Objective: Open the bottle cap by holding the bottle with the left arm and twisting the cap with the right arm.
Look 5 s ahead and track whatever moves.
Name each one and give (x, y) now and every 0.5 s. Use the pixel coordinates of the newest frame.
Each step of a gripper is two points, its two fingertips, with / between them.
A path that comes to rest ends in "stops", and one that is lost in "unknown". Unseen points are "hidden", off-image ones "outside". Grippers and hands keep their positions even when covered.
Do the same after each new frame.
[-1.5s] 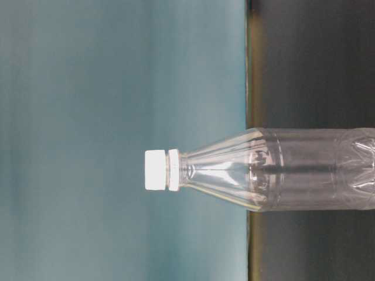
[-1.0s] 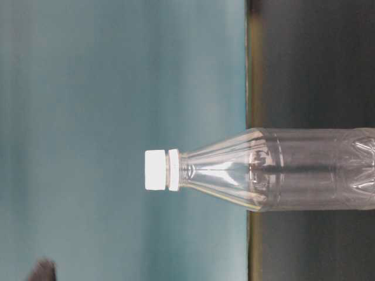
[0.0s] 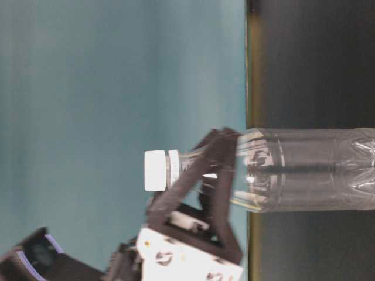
clear plastic bottle: (282, 170) (282, 172) (282, 173) (282, 175) stops
white bottle cap: (155, 171) (155, 173) (154, 174) (154, 176) (154, 179) (154, 181) (155, 180) stops
left gripper: outside outside outside outside outside (72, 143)/(107, 104) (98, 159)/(124, 124) (125, 175)/(141, 144) (146, 184)/(154, 161) (146, 166)/(149, 170) (133, 175)/(145, 154)
right gripper: (234, 131)/(216, 131) (288, 134)/(263, 139) (342, 137)/(310, 147) (365, 139)/(330, 153) (365, 140)/(331, 156) (366, 140)/(332, 159) (367, 140)/(332, 159) (368, 140)/(333, 159) stops

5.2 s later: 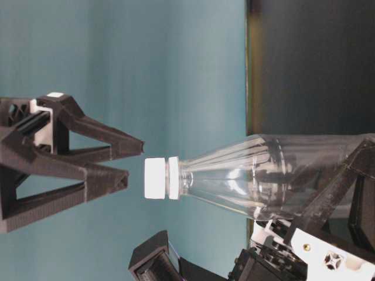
left gripper: (128, 179)/(144, 147) (150, 184)/(159, 151) (160, 181)/(163, 160) (162, 166)/(160, 174) (165, 154)/(158, 180) (168, 146)/(157, 178) (158, 146)/(150, 173) (85, 184)/(106, 144) (137, 198)/(148, 146) (151, 193)/(158, 148) (161, 187)/(166, 151)

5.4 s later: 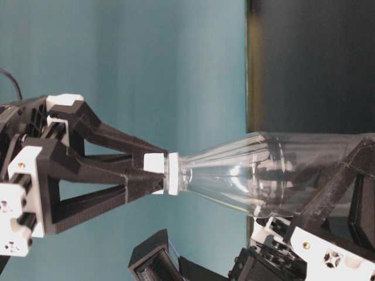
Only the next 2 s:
left gripper: (163, 182)/(167, 156) (164, 168)/(161, 178) (169, 157)/(157, 182) (171, 159)/(157, 183) (152, 127)/(145, 160)

